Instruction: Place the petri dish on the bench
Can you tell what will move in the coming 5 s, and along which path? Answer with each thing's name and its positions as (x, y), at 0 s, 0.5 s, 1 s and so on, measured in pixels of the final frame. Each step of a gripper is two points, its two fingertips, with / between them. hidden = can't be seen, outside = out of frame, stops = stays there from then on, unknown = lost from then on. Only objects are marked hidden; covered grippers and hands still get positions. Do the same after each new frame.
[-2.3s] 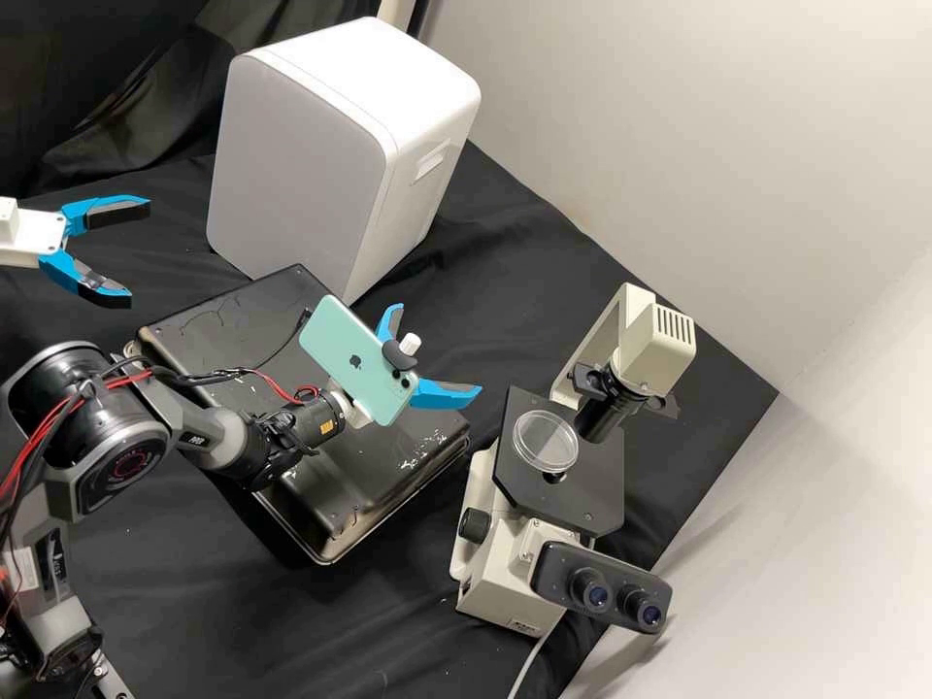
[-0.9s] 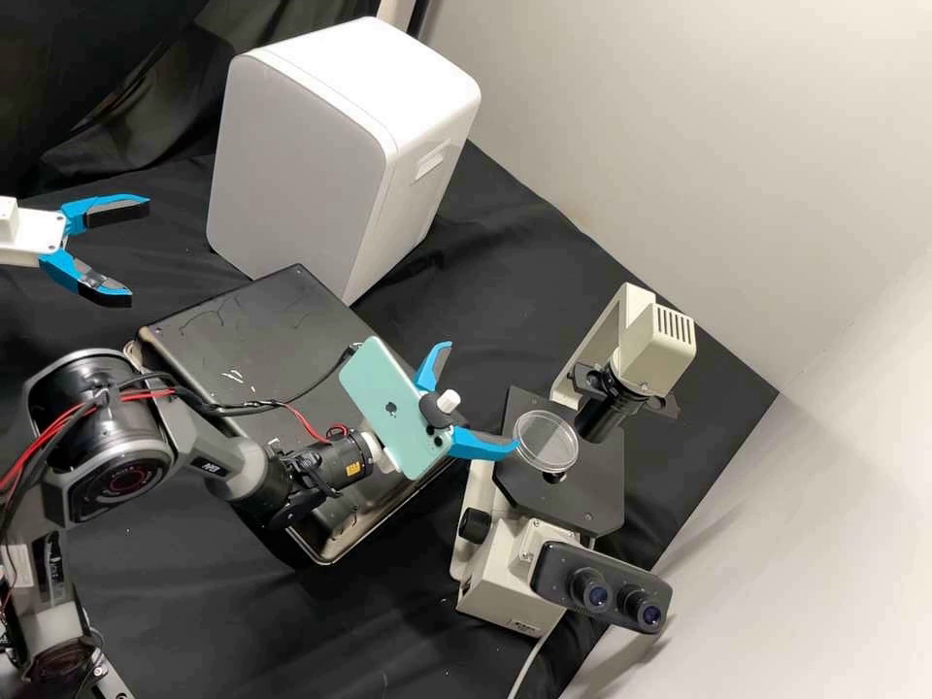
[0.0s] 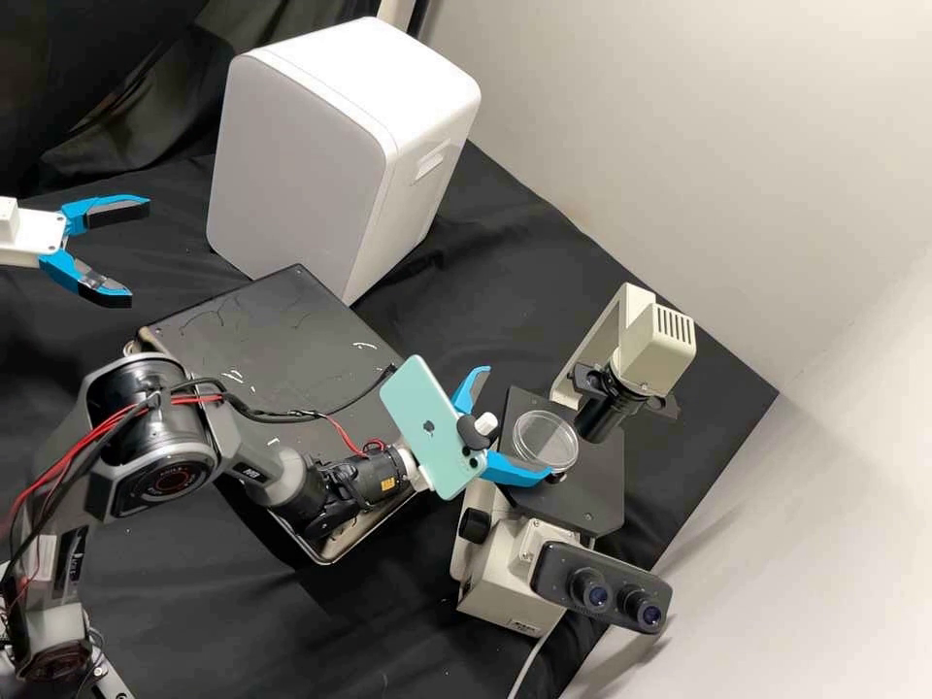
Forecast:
right gripper: (489, 370)/(552, 470) (505, 374)/(569, 475) (521, 384)/(582, 486) (528, 386)/(588, 490) (531, 383)/(591, 489) (535, 384)/(590, 483) (543, 392)/(587, 472) (549, 399)/(584, 463) (557, 407)/(580, 458) (560, 413)/(590, 481) (552, 410)/(590, 500)

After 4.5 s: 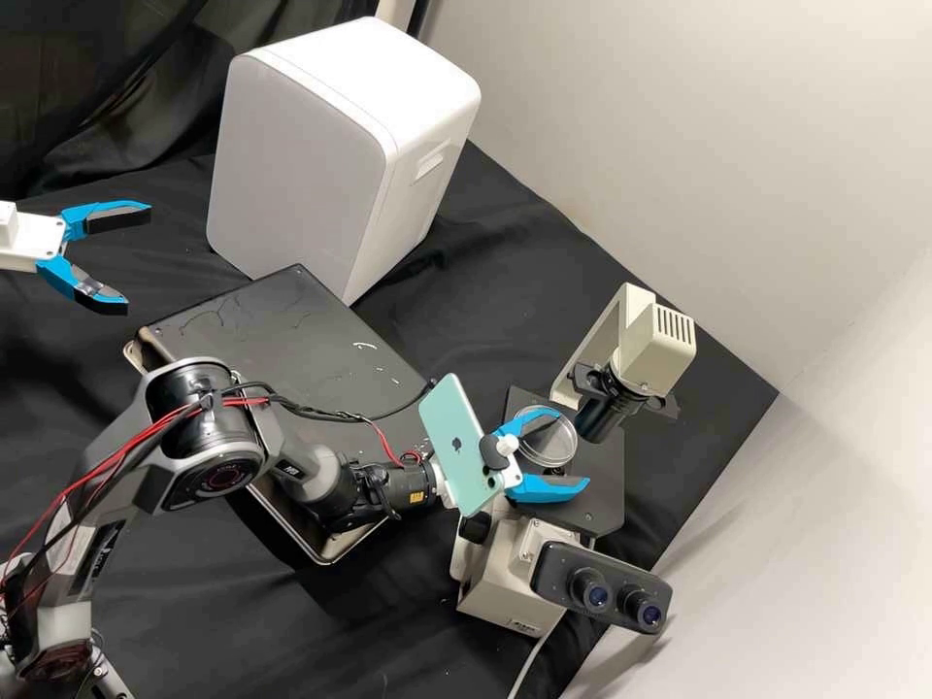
right gripper: (561, 414)/(590, 481) (552, 411)/(590, 500) (549, 405)/(590, 509) (546, 399)/(590, 518) (528, 380)/(581, 492) (509, 367)/(570, 466) (507, 374)/(566, 473) (507, 376)/(566, 474) (513, 379)/(573, 476) (522, 382)/(581, 477) (525, 382)/(582, 474)

